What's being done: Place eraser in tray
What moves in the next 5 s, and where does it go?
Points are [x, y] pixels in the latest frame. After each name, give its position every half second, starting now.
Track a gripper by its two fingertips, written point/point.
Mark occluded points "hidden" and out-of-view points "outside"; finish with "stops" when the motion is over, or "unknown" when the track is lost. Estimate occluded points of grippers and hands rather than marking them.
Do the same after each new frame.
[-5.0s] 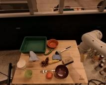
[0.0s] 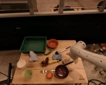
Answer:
robot gripper: [76, 64]/[67, 54] [75, 63]/[66, 55] [75, 63]/[66, 55] [75, 63]/[65, 56] [75, 63]/[64, 56] [74, 63]/[64, 56] [74, 62]/[63, 57] [74, 62]/[63, 57] stops

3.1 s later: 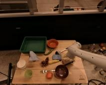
robot gripper: [74, 62]/[63, 57] [74, 62]/[63, 57] [74, 62]/[63, 57] [74, 62]/[63, 57] [74, 62]/[63, 58] [75, 62]/[63, 58] [75, 61]/[63, 58] [75, 61]/[63, 58] [74, 63]/[64, 59] [72, 64]/[65, 59] [70, 65]/[66, 60]

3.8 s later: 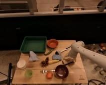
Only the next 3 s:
wooden board eraser with black felt: [68, 62] [68, 62] [67, 62] [67, 61] [66, 60] [66, 59] [66, 58]
robot gripper: [75, 62]/[63, 59] [73, 63]/[64, 59] [71, 65]/[65, 60] [70, 64]/[65, 59] [69, 63]/[65, 58] [68, 61]/[64, 57] [67, 60]/[63, 56]

